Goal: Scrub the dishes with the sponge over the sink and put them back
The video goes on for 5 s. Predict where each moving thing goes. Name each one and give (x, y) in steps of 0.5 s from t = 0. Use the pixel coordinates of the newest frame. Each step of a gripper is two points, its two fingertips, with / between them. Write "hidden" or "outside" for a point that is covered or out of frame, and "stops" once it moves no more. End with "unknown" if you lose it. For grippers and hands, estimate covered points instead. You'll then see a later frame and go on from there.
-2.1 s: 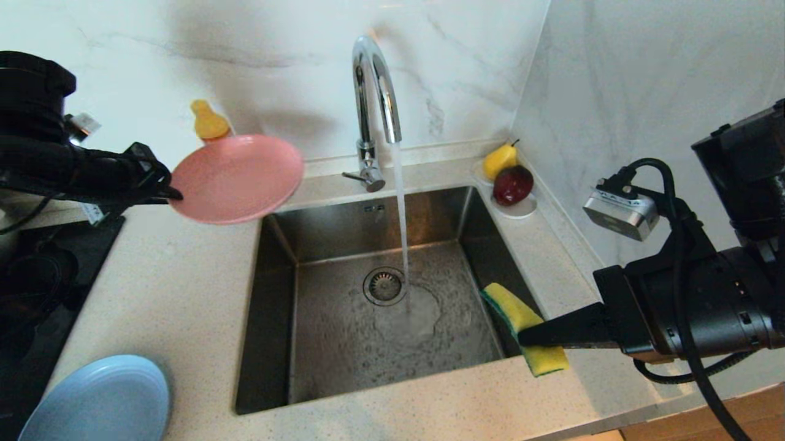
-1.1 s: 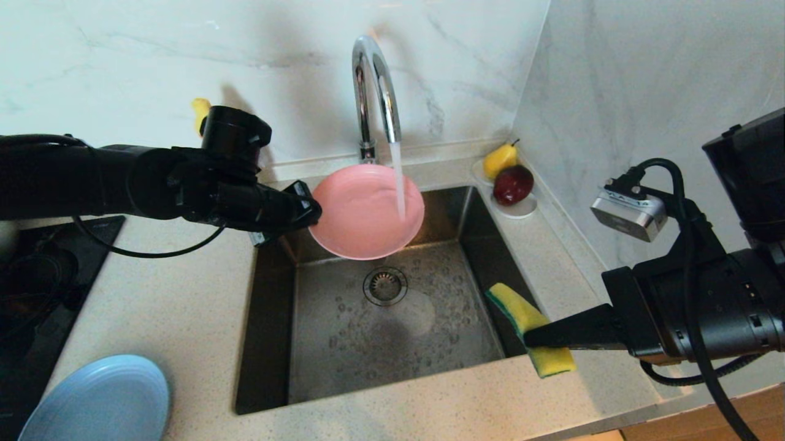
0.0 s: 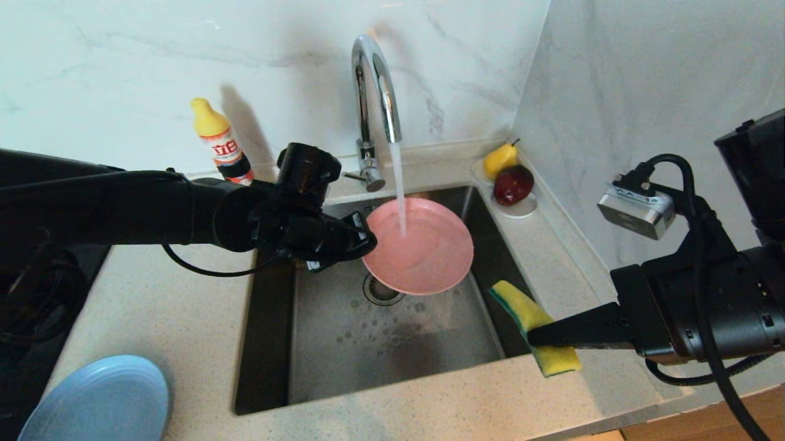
pink plate: (416, 246) (388, 253) (346, 215) (313, 177) (298, 162) (295, 179) (292, 197) (298, 188) (315, 192) (351, 192) (373, 211)
yellow and green sponge: (535, 328) (531, 331) (527, 336) (524, 338) (522, 330) (526, 303) (530, 277) (493, 260) (442, 241) (402, 267) (391, 272)
robot's left gripper: (362, 250)/(363, 250) (338, 255)/(339, 255) (292, 217)/(293, 217) (247, 165)/(248, 165) (229, 145)/(230, 145) (225, 158)/(226, 158) (211, 172)/(212, 172) (209, 146)/(210, 146) (231, 150)/(232, 150) (269, 145)/(271, 145) (300, 165)/(301, 165)
robot's right gripper: (530, 345)/(531, 345) (527, 347)/(528, 347) (523, 355)/(524, 355) (518, 354)/(519, 354) (517, 352)/(518, 352) (523, 323)/(524, 323) (525, 296)/(526, 296) (496, 269)/(497, 270) (428, 259)/(429, 260) (386, 284)/(388, 285) (375, 291)/(376, 292)

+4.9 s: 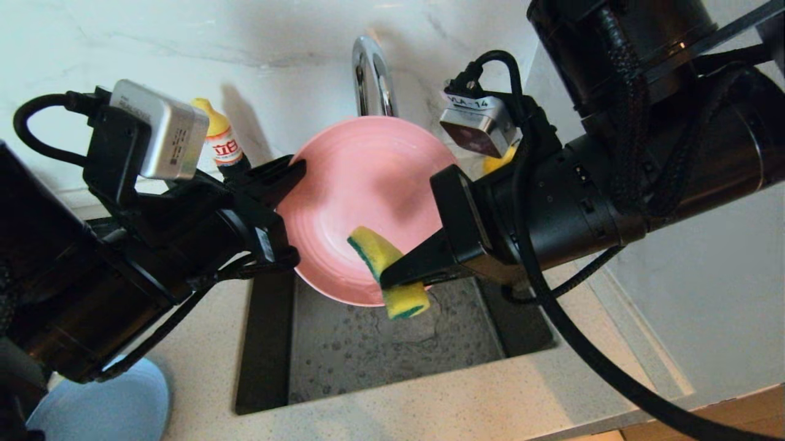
pink plate: (372, 211) (383, 215) (391, 222) (392, 223) (394, 230) stops
yellow and green sponge: (390, 273) (398, 267) (375, 289) (371, 287) (392, 266) (406, 249) (398, 265) (391, 281) (392, 291) (420, 286) (448, 263)
robot's left gripper: (297, 163)/(298, 164) (305, 169)/(306, 169) (314, 174)/(315, 175) (316, 177)/(317, 177) (318, 181)/(319, 181) (320, 190)/(321, 191) (328, 205)/(329, 205) (328, 201)/(329, 201) (323, 186)/(323, 186) stops
robot's right gripper: (374, 291)/(376, 291) (386, 282)/(388, 282) (362, 307)/(363, 307) (356, 306)/(358, 306) (379, 281)/(381, 281) (398, 255)/(399, 255) (388, 238)/(390, 238) (370, 280)/(372, 280) (375, 317)/(377, 317) (413, 300)/(414, 300) (446, 272)/(447, 273)

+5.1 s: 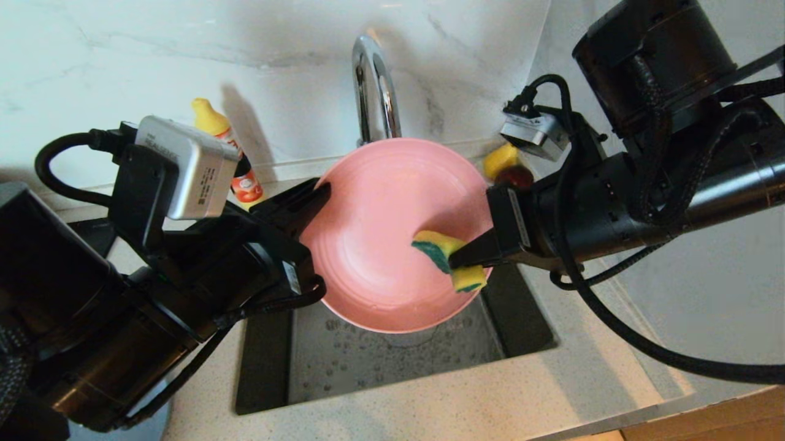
pink plate: (397, 235) (399, 245) (397, 247) (397, 249) (396, 246) (395, 243) (394, 244) (395, 248) (396, 253) stops
yellow and green sponge: (451, 260) (450, 226) (425, 218) (388, 243) (382, 288) (407, 307) (440, 274) (446, 233) (428, 219) (396, 245) (386, 292)
robot's left gripper: (322, 186)/(323, 187) (322, 195)/(323, 196) (323, 196)/(324, 196) (323, 198)/(324, 199) (322, 195)/(323, 196) (320, 192)/(321, 193) (319, 193)/(320, 194) (319, 199)/(320, 199) (320, 203)/(321, 204) stops
robot's right gripper: (447, 268)/(448, 268) (443, 234)/(445, 235) (409, 224)/(411, 224) (373, 255)/(375, 255) (368, 305)/(370, 305) (399, 326)/(400, 326) (439, 280)/(440, 280) (443, 231)/(444, 231) (422, 216)/(424, 216) (382, 258)/(383, 258) (368, 308)/(370, 308)

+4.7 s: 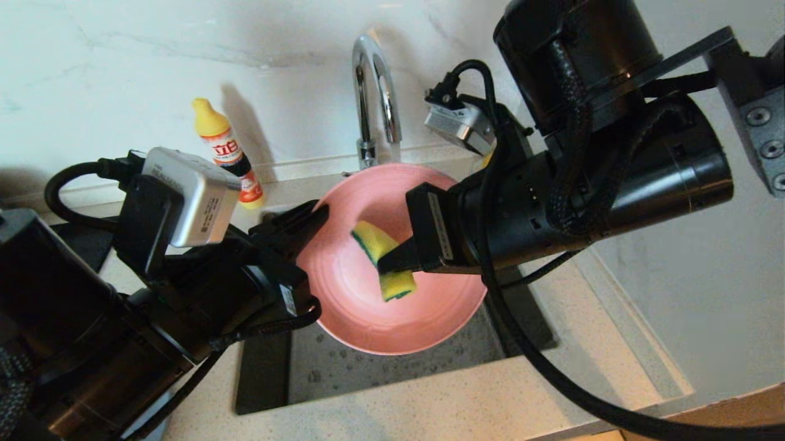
pink plate: (395, 260) (394, 256) (394, 255) (393, 256) (392, 259) (387, 273) (388, 292) (404, 273) (408, 256) (397, 239) (356, 225)
yellow and green sponge: (385, 261) (386, 307) (424, 288) (456, 254) (483, 212) (523, 172) (546, 176) (545, 215) (543, 228) (541, 240) (539, 246)
robot's left gripper: (320, 208)/(321, 208) (320, 206)/(321, 206) (320, 204)/(321, 205) (320, 207)/(321, 207) (320, 211)/(321, 211) (312, 237)/(313, 237) (318, 267)/(319, 267) (342, 256)/(343, 256) (349, 240)/(350, 240) (355, 238)/(356, 238) (335, 251)/(335, 251)
robot's right gripper: (372, 274)/(374, 274) (375, 324)/(376, 324) (428, 304)/(429, 304) (456, 250)/(457, 250) (473, 220)/(474, 221) (521, 174)/(522, 175) (540, 190)/(540, 191) (543, 230)/(543, 231) (544, 250)/(545, 250) (537, 254)/(538, 254) (536, 260)/(537, 261)

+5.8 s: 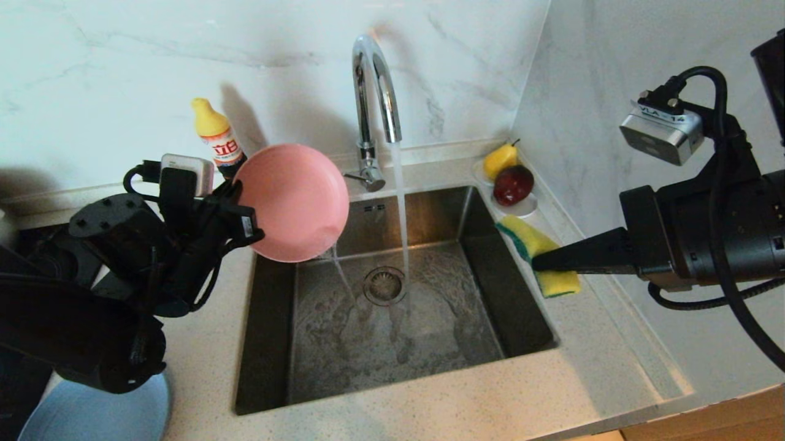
pink plate: (291, 203) (279, 191) (260, 187) (218, 198) (129, 213) (91, 230) (88, 247) (84, 264) (84, 270) stops
yellow and green sponge: (537, 256) (536, 257) (536, 258) (536, 259) (536, 261) (536, 265) (537, 269) (537, 274) (538, 277) stops
robot's left gripper: (235, 185)/(236, 185) (218, 166)/(219, 166) (199, 151)/(200, 151) (142, 183)/(143, 183) (33, 226)/(34, 226) outside outside (11, 300)/(12, 299) (17, 303)/(18, 302) (8, 310)/(27, 288) outside/(36, 282)
robot's right gripper: (534, 269)/(535, 269) (534, 269)/(535, 269) (532, 269)/(533, 269) (533, 272)/(534, 272) (532, 275)/(533, 275) (532, 279)/(533, 280) (531, 282)/(532, 282) (533, 287)/(534, 287) stops

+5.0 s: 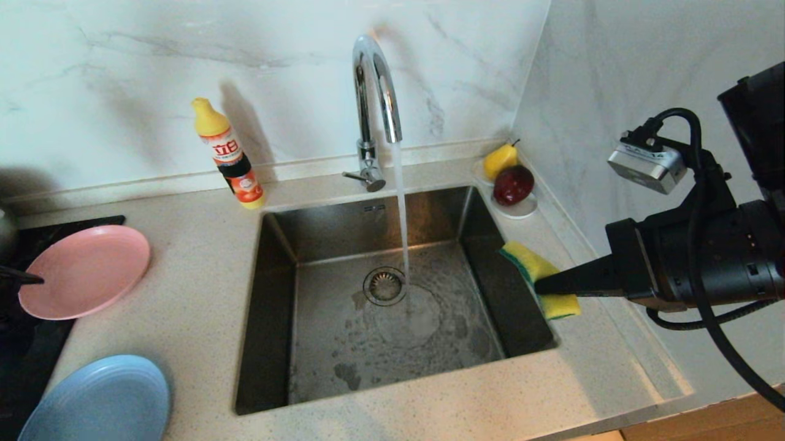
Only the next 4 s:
yellow and green sponge: (540, 281) (544, 285) (548, 291) (551, 295) (552, 296) (553, 305) stops
blue plate: (94, 414) (94, 414) (94, 414) (94, 414) (93, 415) (85, 418) stops
robot's left gripper: outside/(36, 282) (10, 399)/(66, 343) (27, 398)/(38, 388) (19, 432)/(48, 404) outside/(64, 409) outside/(68, 399) outside/(42, 375) outside/(32, 401) outside/(49, 423)
robot's right gripper: (537, 292)/(537, 292) (540, 299)/(541, 299) (546, 302)/(547, 302) (548, 307)/(549, 307) (549, 309)/(551, 309) (551, 317)/(552, 317) stops

